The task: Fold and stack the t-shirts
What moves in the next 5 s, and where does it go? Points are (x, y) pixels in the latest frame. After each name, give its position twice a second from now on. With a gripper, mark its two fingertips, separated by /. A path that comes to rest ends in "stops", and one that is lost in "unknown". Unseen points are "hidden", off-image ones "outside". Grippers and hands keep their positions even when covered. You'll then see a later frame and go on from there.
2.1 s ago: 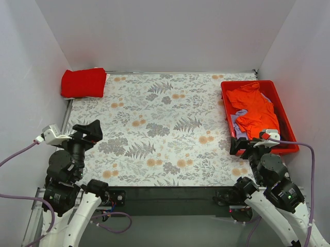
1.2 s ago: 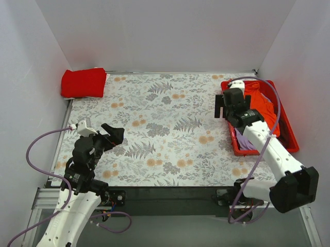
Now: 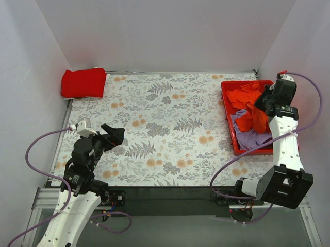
orange t-shirt: (251, 107) (213, 94) (201, 109) (189, 124) (178, 138) (178, 138) (177, 138) (189, 125) stops
robot's left gripper: (109, 134)/(124, 128) (110, 134)/(125, 128) (110, 134)/(125, 128) (110, 135)/(125, 128) (116, 137)/(131, 131) (120, 140)/(135, 134) (120, 140)/(136, 135) (129, 143)/(143, 138) (144, 141)/(157, 135) (162, 123)/(172, 113) (166, 114)/(172, 108)
robot's right gripper: (256, 102)/(256, 102) (191, 73)/(191, 73) (147, 62)/(147, 62) (195, 83)/(195, 83) (202, 127)/(213, 124) (163, 145)/(169, 136) (163, 142)/(163, 142) (194, 107)/(202, 105) (199, 135)/(206, 133) (202, 140)/(209, 138) (203, 143)/(210, 141)

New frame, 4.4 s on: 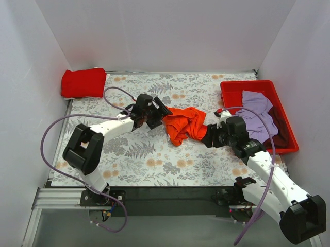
orange t-shirt: (189, 126) (189, 126) (189, 126) (189, 126) (189, 126) (173, 119) (153, 122) (149, 123) (148, 123) (143, 118) (159, 70)
robot's left gripper: (162, 123)/(172, 113) (166, 114)/(172, 108) (168, 114)/(172, 111) (171, 115)/(176, 110) (171, 113)/(172, 112) (136, 87)/(137, 87) (112, 115)/(113, 115) (107, 123)/(108, 122) (108, 125)/(109, 124) (108, 87)/(109, 86) (56, 44)/(57, 43)
robot's right gripper: (202, 140)/(209, 138) (203, 143)/(210, 141) (203, 144)/(211, 143) (203, 146)/(211, 144) (204, 148)/(211, 146) (205, 144)/(213, 143) (201, 143)/(208, 142) (174, 149)/(181, 146) (170, 146)/(172, 145) (193, 97)/(193, 97) (239, 68)/(239, 68)

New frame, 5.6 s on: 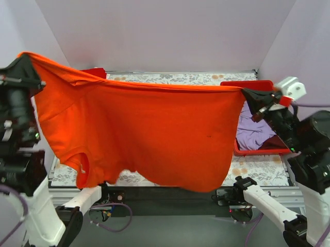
orange t-shirt: (142, 131) (159, 157) (160, 152) (161, 148) (161, 150) (161, 154) stops
robot's left gripper: (25, 52)/(26, 51) (104, 95)/(105, 94) (116, 95)/(117, 94) (113, 98)/(114, 98) (111, 113)/(112, 112) (111, 123)/(112, 122) (117, 136)/(118, 135) (119, 133)/(119, 132) (123, 145)/(124, 145) (125, 147)/(125, 146) (123, 154)/(125, 150)
robot's right gripper: (241, 87)/(241, 87) (214, 109)/(214, 109) (213, 102)/(213, 102) (213, 104)/(213, 104) (215, 114)/(215, 114) (217, 120)/(217, 120) (215, 130)/(219, 129) (214, 122)/(220, 121) (207, 126)/(213, 125) (204, 126)/(210, 125) (184, 133)/(190, 132)

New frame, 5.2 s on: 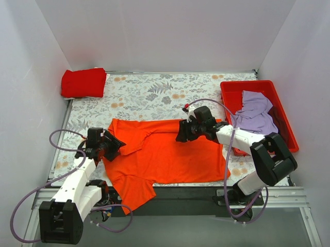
robot's left gripper: (119, 152)/(125, 144) (109, 121)/(115, 115) (112, 121)/(116, 118) (106, 120)/(107, 119) (101, 123)/(102, 122) (93, 121)/(98, 114) (116, 130)/(124, 124) (134, 145)/(148, 146) (133, 140)/(143, 144) (125, 127)/(134, 130) (121, 119)/(132, 119)
robot's right gripper: (176, 139)/(182, 137) (191, 129)/(198, 128) (197, 128)/(203, 128) (201, 129)/(207, 129) (201, 128)/(207, 128) (201, 127)/(207, 127) (189, 131)/(194, 130) (187, 141)/(192, 140) (188, 143)/(193, 142) stops

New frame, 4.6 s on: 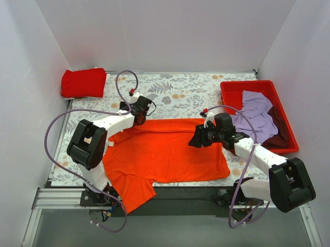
robot's left gripper: (119, 118)/(129, 120) (125, 125)/(132, 123) (128, 130)/(134, 128) (132, 131)/(136, 130) (135, 132)/(136, 131) (148, 148)/(151, 147) (124, 141)/(132, 134) (106, 139)/(112, 133) (109, 137)/(114, 132) stops
robot's right gripper: (188, 143)/(194, 142) (189, 144)/(194, 143) (189, 147)/(194, 145) (189, 147)/(194, 145) (189, 147)/(194, 145) (189, 147)/(194, 145) (188, 149)/(192, 147) (164, 141)/(169, 140) (142, 137)/(147, 137) (139, 136)/(144, 137) (138, 136)/(142, 137)

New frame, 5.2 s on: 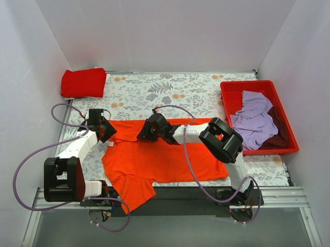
robot's left gripper: (110, 137)/(114, 132) (111, 137)/(115, 134) (111, 139)/(115, 136) (112, 138)/(113, 138) (111, 137)/(112, 137) (116, 147)/(117, 146) (120, 151)/(120, 150) (121, 151)/(122, 151) (118, 152)/(122, 147) (109, 135)/(116, 127) (106, 128)/(110, 124)
robot's right gripper: (138, 136)/(141, 137) (140, 137)/(140, 137) (139, 136)/(139, 136) (139, 137)/(139, 137) (140, 135)/(140, 135) (142, 136)/(142, 136) (144, 140)/(144, 140) (144, 138)/(144, 138) (151, 138)/(155, 137) (198, 116)/(203, 116) (205, 123)/(209, 123)

